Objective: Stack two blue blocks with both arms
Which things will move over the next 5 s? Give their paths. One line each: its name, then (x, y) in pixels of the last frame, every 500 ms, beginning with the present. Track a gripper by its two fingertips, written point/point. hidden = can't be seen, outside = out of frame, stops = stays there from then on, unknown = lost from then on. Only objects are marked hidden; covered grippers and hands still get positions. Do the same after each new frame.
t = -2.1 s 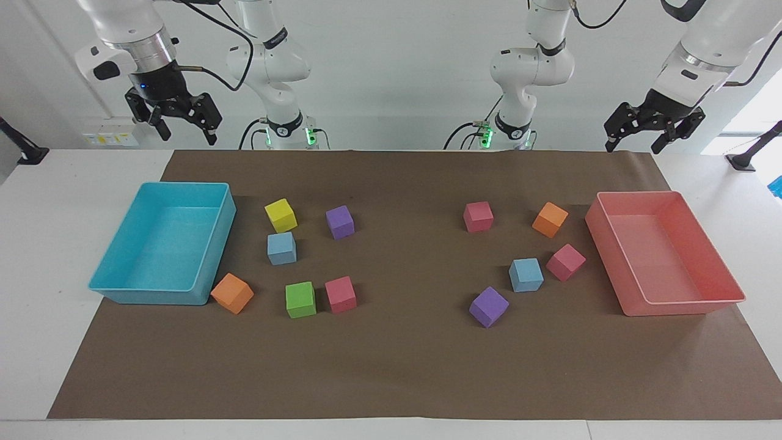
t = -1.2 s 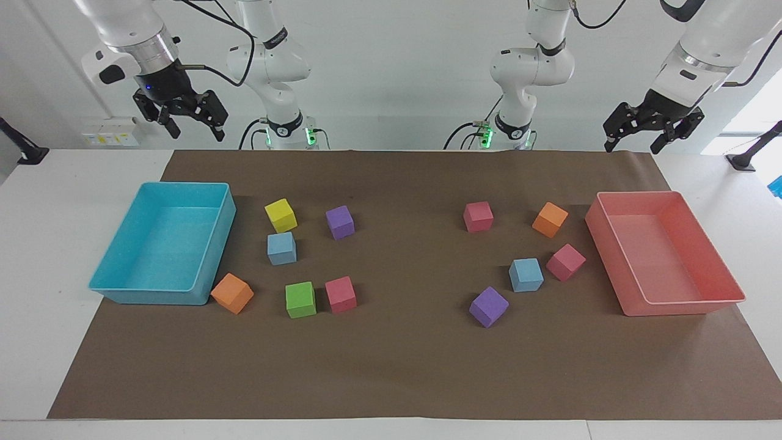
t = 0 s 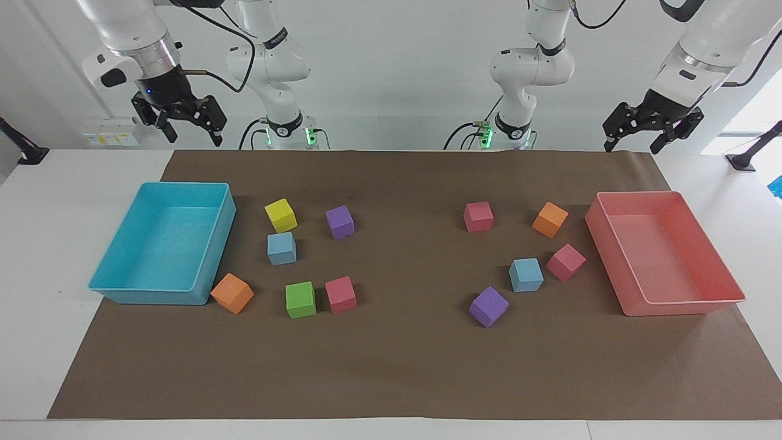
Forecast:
blue block: (281, 248) (281, 248) (281, 248) (281, 248) (281, 248) (281, 248) (280, 247) (283, 241) (326, 235) (380, 244) (408, 249)
robot's right gripper: (176, 140)/(218, 143) (198, 167)/(239, 169) (229, 201)/(268, 201) (248, 225)/(285, 224) (263, 240)/(296, 237) (266, 246)/(299, 241) (272, 249)/(293, 246) (271, 238)/(293, 235) (317, 234)/(339, 231) (376, 244)/(397, 243) (398, 249)/(418, 247)

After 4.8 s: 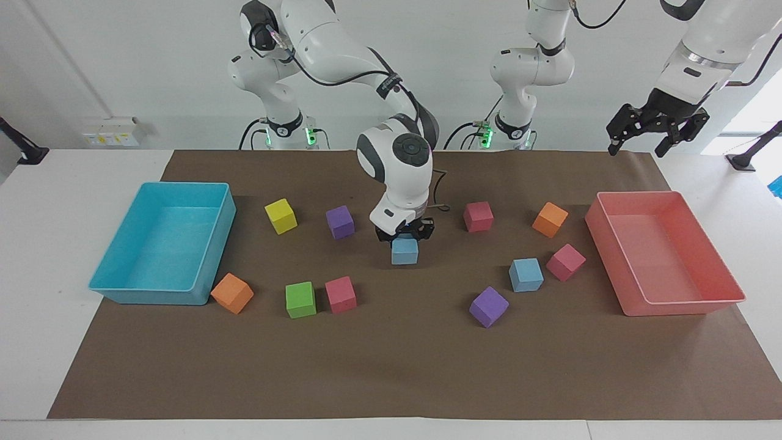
robot's left gripper: (615, 152)/(659, 153) (615, 152)/(659, 154) (613, 152)/(657, 154) (612, 153)/(656, 154) (610, 153)/(654, 154) (608, 160)/(653, 162) (581, 209)/(625, 211) (548, 241)/(587, 241) (518, 258)/(553, 257) (508, 271)/(542, 270) (509, 279)/(541, 278)
robot's right gripper: (392, 247)/(413, 246) (400, 251)/(420, 248) (399, 249)/(418, 246) (399, 249)/(418, 246) (398, 248)/(419, 247) (395, 243)/(428, 241) (361, 223)/(400, 222) (350, 228)/(386, 220) (374, 244)/(393, 236) (389, 249)/(389, 249) (385, 254)/(385, 254)

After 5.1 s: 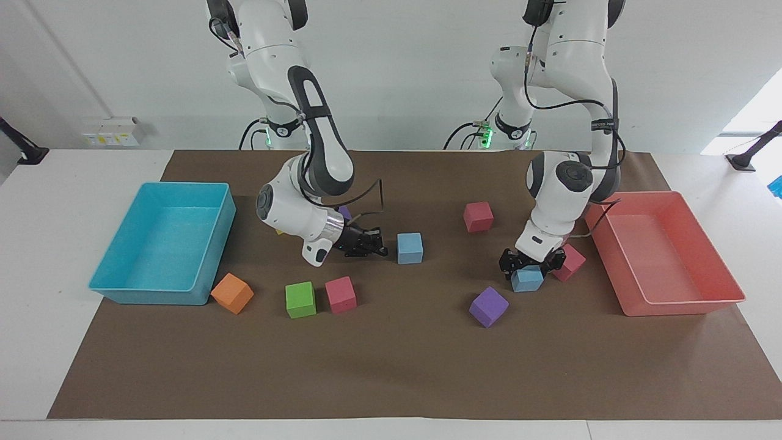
blue block: (525, 275) (525, 275) (521, 259) (483, 247) (443, 240) (417, 236) stops
robot's left gripper: (509, 279)/(541, 278) (516, 281)/(536, 279) (520, 262)/(541, 261) (471, 251)/(493, 249) (425, 245)/(447, 244) (404, 238)/(424, 238) stops

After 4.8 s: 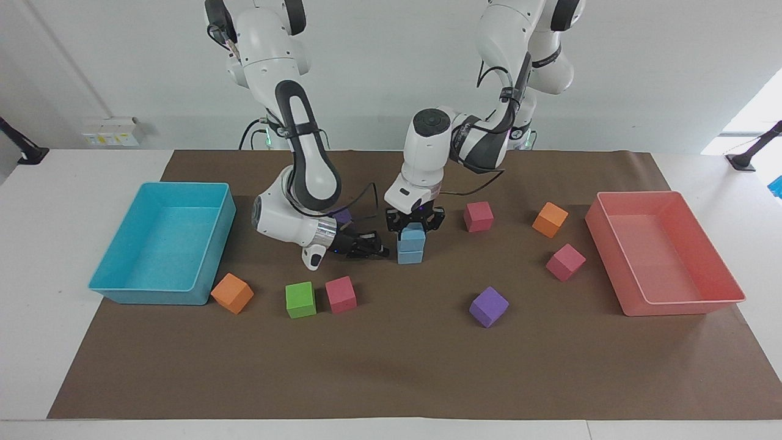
robot's left gripper: (400, 240)/(421, 239) (400, 240)/(420, 239) (394, 238)/(427, 237) (405, 218)/(441, 218) (472, 209)/(507, 211) (510, 209)/(545, 212) (549, 201)/(590, 204) (594, 178)/(639, 180) (603, 152)/(649, 154) (596, 146)/(641, 148) (596, 145)/(640, 147)
robot's right gripper: (387, 255)/(387, 255) (387, 255)/(387, 255) (387, 255)/(387, 255) (386, 256)/(386, 256) (372, 253)/(378, 250) (321, 249)/(351, 239) (264, 239)/(301, 230) (210, 217)/(250, 214) (185, 183)/(229, 182) (170, 157)/(216, 157) (173, 149)/(219, 149)

